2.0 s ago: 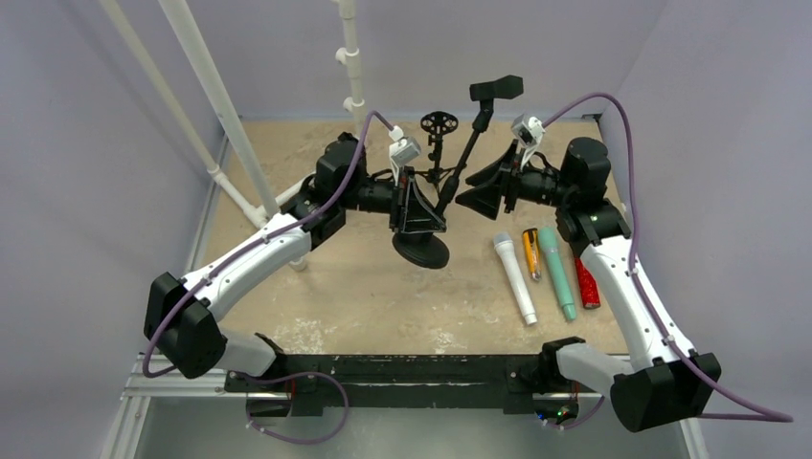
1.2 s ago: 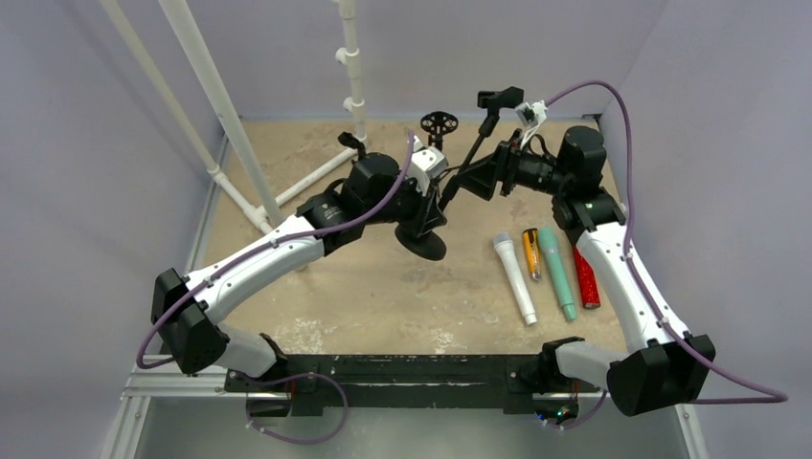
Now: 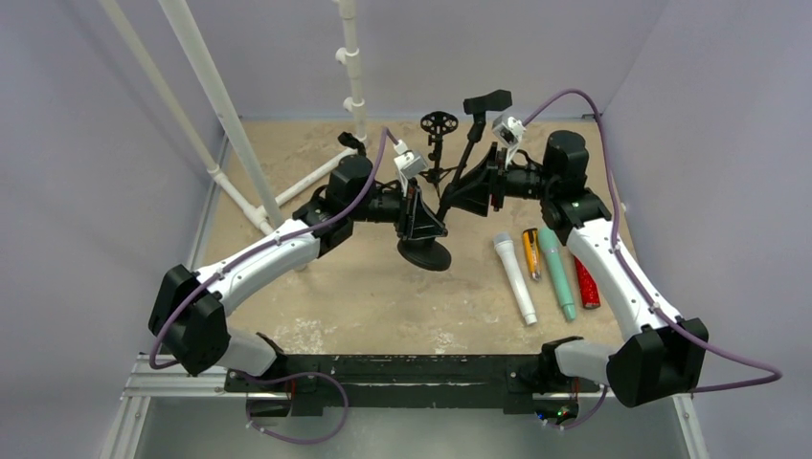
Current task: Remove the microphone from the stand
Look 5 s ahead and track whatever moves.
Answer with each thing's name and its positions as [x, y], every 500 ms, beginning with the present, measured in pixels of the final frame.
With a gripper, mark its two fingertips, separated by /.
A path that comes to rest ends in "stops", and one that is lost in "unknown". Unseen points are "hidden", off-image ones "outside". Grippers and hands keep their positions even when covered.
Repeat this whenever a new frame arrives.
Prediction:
black round-base microphone stand: [450, 188] [450, 183] [448, 183] [448, 187] [448, 191] [448, 194] [446, 205] [444, 211] [444, 203] stops
robot's left gripper: [447, 228]/[448, 231] [446, 225]/[447, 228] [444, 224]/[445, 228] [444, 227]/[444, 231] [444, 231]/[445, 234] [444, 233]/[445, 236] [441, 244]/[442, 247] [449, 233]/[450, 236] [450, 223]/[451, 226] stops
robot's right gripper: [447, 199]/[451, 187] [456, 198]/[468, 178] [465, 178]/[482, 156] [469, 153]/[483, 135] [467, 136]/[476, 122] [468, 128]/[470, 125] [462, 147]/[464, 144] [447, 176]/[450, 173] [442, 194]/[453, 179] [442, 196]/[451, 184] [443, 198]/[450, 188]

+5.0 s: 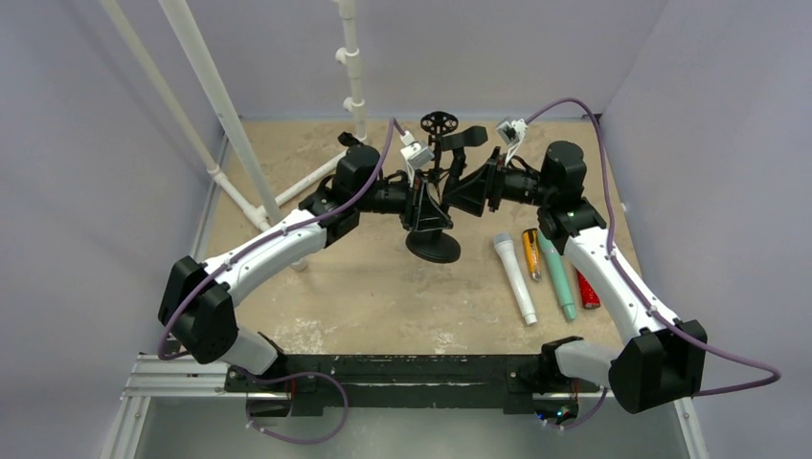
black round-base microphone stand: [445, 198] [448, 200] [447, 200] [468, 185] [507, 162] [504, 166] stops
robot's left gripper: [451, 220]/[453, 223] [453, 221]/[455, 224] [453, 221]/[455, 224] [445, 207]/[458, 232] [435, 196]/[450, 226] [433, 196]/[448, 226] [435, 201]/[450, 230] [436, 202]/[450, 231] [436, 202]/[450, 231] [426, 189]/[444, 220] [414, 181]/[437, 211]
robot's right gripper: [443, 198]/[450, 188] [441, 200]/[446, 192] [442, 199]/[444, 196] [462, 180]/[467, 176] [504, 151]/[511, 148] [499, 157]/[506, 155] [502, 161]/[509, 159] [500, 158]/[507, 156] [489, 167]/[516, 161] [492, 168]/[526, 161] [509, 203]/[545, 191]

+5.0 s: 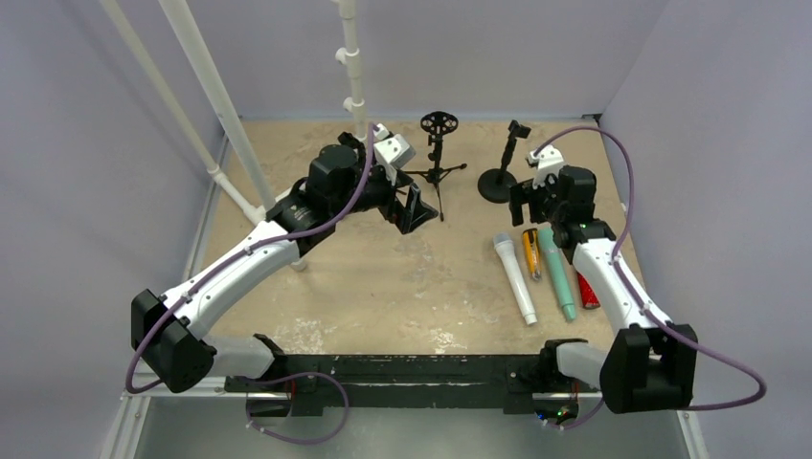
orange utility knife: [532, 254] [532, 254] [532, 254] [532, 254] [532, 254] [531, 254] [529, 253] [526, 247] [524, 238] [525, 213] [474, 216]
robot's right gripper: [510, 206]/[546, 194] [521, 249]/[544, 239] [522, 260]/[538, 253] [525, 264]/[540, 257] [526, 267]/[541, 260] [526, 271]/[541, 264] [526, 266]/[538, 261] [525, 259]/[534, 255] [524, 252]/[532, 248] [526, 226]/[535, 223] [480, 230]/[487, 224]

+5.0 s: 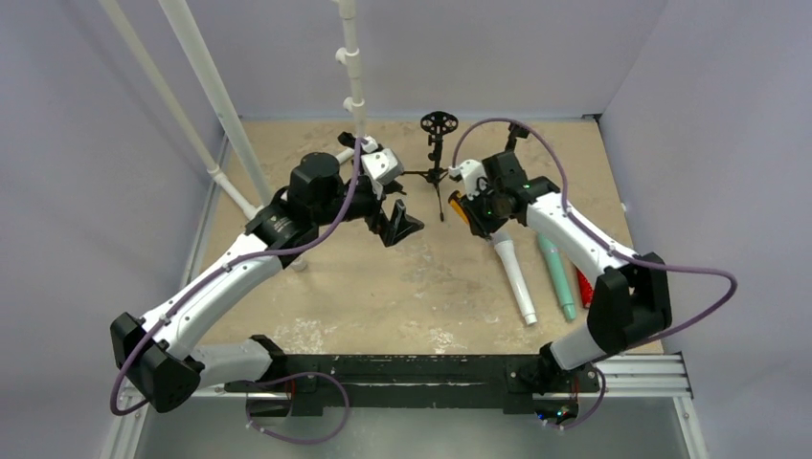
orange utility knife: [469, 217] [403, 241] [391, 237] stops
robot's left gripper: [403, 188]/[423, 223] [392, 217]/[400, 260] [391, 219]/[399, 262] [372, 200]/[389, 242] [325, 165]/[362, 192] [276, 158]/[322, 179] [269, 173]/[316, 189] [273, 177]/[318, 192] [274, 185]/[317, 199] stops
robot's right gripper: [475, 231]/[482, 225] [412, 250]/[416, 243] [395, 250]/[403, 233] [415, 244]/[433, 211] [470, 209]/[504, 185] [495, 201]/[534, 185] [514, 189]/[559, 179] [521, 197]/[566, 185] [521, 212]/[565, 200] [527, 204]/[573, 193] [536, 198]/[584, 187]

